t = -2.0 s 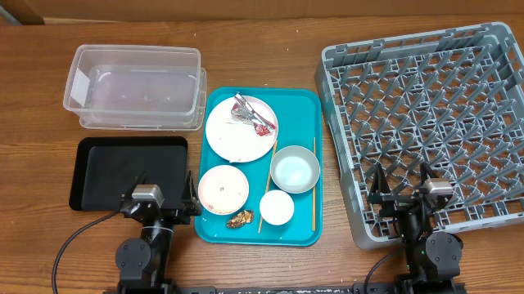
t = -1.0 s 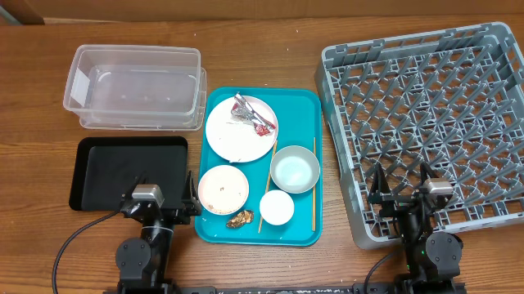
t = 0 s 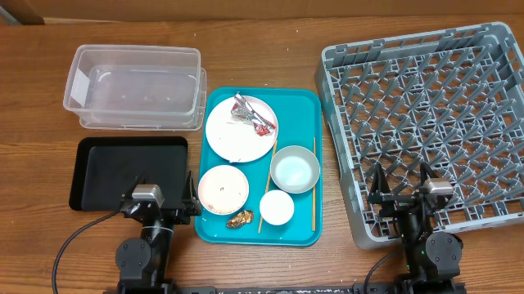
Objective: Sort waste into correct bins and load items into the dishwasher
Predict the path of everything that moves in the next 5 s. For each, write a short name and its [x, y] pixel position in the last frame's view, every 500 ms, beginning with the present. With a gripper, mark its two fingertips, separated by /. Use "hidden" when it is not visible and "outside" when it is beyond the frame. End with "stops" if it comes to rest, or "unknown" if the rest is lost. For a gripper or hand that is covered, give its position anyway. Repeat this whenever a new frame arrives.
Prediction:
crumpled white napkin: [232, 139] [232, 139] [232, 139] [232, 139] [232, 139] [232, 142] [225, 105] [181, 79] [173, 91] [170, 96] [170, 96]
red foil wrapper: [252, 114] [252, 114] [252, 114] [252, 114] [252, 114] [252, 116] [255, 109] [251, 108] [251, 108] [251, 111] [246, 129]
robot's left gripper: [148, 173]/[190, 173] [150, 180]/[190, 176] [147, 162]/[191, 156] [155, 145]/[196, 140] [202, 119]/[239, 123] [227, 135]/[245, 137] [217, 99]/[217, 99] [147, 74]/[172, 70] [204, 76]/[231, 76] [225, 88]/[255, 92] [230, 103]/[252, 106]
robot's right gripper: [379, 165]/[421, 164] [381, 165]/[422, 167] [393, 157]/[440, 165] [395, 162]/[443, 173] [395, 163]/[443, 174] [395, 166]/[443, 177] stops

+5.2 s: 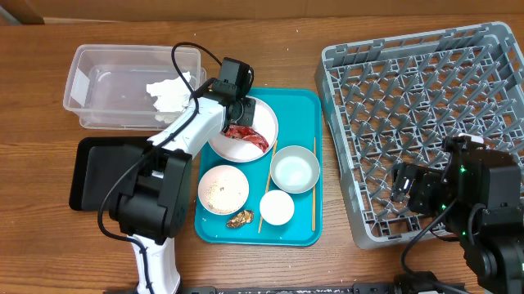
red foil wrapper: [245, 136] [240, 137] [237, 138] [241, 131] [234, 111] [168, 79] [132, 105] stops
white cup: [277, 207] [277, 207] [277, 207] [277, 207] [277, 207] [277, 207] [277, 207] [277, 207] [276, 207] [274, 206] [281, 172]
robot's left gripper: [236, 111]/[243, 112] [227, 112]/[249, 115] [226, 123]/[252, 140] [237, 141]/[238, 141] [223, 106]/[223, 106] [133, 83]/[149, 81] [172, 114]/[196, 111] [190, 163]/[217, 162] [203, 169]/[238, 174] [249, 191]/[268, 198] [267, 189]/[267, 189]
robot's right gripper: [395, 169]/[443, 180] [395, 170]/[443, 181] [395, 170]/[443, 181] [395, 170]/[443, 181] [395, 171]/[443, 182] [395, 171]/[443, 182] [395, 171]/[443, 182] [395, 173]/[443, 184] [395, 173]/[443, 184] [395, 173]/[443, 184] [410, 173]/[461, 189]

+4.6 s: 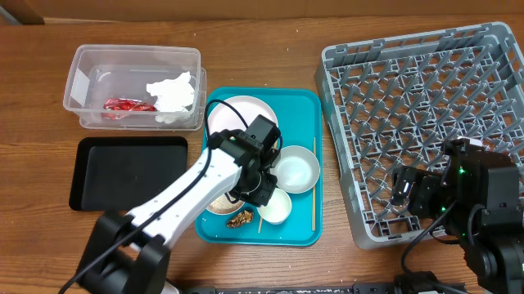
white cup: [274, 206] [282, 164] [291, 123] [296, 118] [313, 129] [313, 127] [367, 127] [433, 128] [491, 141] [497, 165] [494, 166]
robot's left gripper: [256, 199]/[261, 200] [263, 178]/[263, 178] [272, 124]/[272, 124] [281, 119]/[281, 119] [297, 128]/[297, 128] [299, 125]/[299, 125] [297, 125]/[300, 124] [216, 154]/[241, 150] [183, 142]/[212, 139] stops
robot's right gripper: [395, 174]/[443, 185] [430, 167]/[478, 189] [335, 130]/[368, 129] [314, 144]/[322, 124] [314, 142]/[317, 120] [315, 141]/[317, 125] [315, 141]/[317, 127] [361, 140]/[383, 145] [495, 139]/[516, 164] [497, 158]/[519, 183] [492, 152]/[521, 186]

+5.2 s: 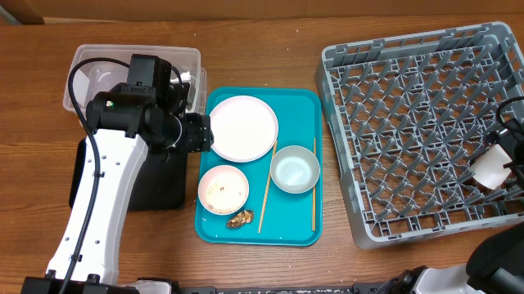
small pink bowl: [224, 189] [224, 189] [224, 189] [224, 189] [224, 189] [218, 185] [204, 173] [190, 161] [151, 158] [143, 155] [147, 148]
white rice: [224, 194] [224, 194] [224, 194] [224, 194] hidden hidden hidden [188, 166] [146, 167] [133, 185] [138, 181]
robot's left gripper: [180, 143]/[212, 140] [180, 144]/[212, 141] [192, 147]/[223, 146] [231, 186]/[256, 191] [236, 193]/[251, 195] [241, 198]/[247, 199] [245, 184]/[245, 184] [213, 157]/[213, 157] [162, 146]/[162, 146] [143, 143]/[143, 143] [140, 136]/[140, 136]
robot's right gripper: [488, 147]/[517, 183] [468, 136]/[490, 168] [399, 126]/[429, 145] [397, 133]/[437, 152] stops

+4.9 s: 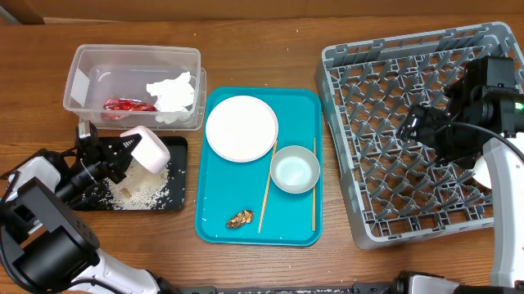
small pink bowl: [147, 149] [147, 148] [162, 161] [190, 167] [219, 174] [228, 182] [233, 182] stops
robot's left gripper: [141, 137]/[141, 137] [140, 136]/[140, 136] [161, 147]/[161, 146] [217, 168]/[217, 168] [251, 179]/[251, 179] [249, 185]/[255, 186] [230, 194]/[251, 197] [228, 210]/[249, 217] [226, 215]/[245, 221] [239, 219]/[241, 219] [234, 225]/[235, 226]

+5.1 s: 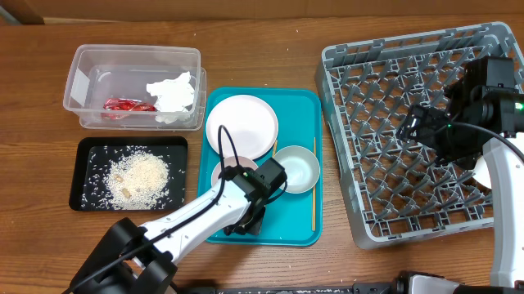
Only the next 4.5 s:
robot's left gripper: [234, 225]/[235, 226] [235, 201]/[235, 201] [170, 179]/[170, 179] [117, 166]/[117, 166] [111, 171]/[112, 171] [114, 178]/[118, 175] [116, 179]/[129, 168] [159, 156]/[184, 149] [161, 207]/[185, 200] [121, 213]/[171, 206]
robot's right gripper: [399, 134]/[441, 154] [399, 134]/[441, 154] [399, 134]/[441, 154] [399, 134]/[441, 154] [399, 134]/[441, 154] [399, 134]/[441, 154] [399, 134]/[441, 154] [394, 110]/[432, 129] [388, 135]/[429, 151] [374, 135]/[415, 146]

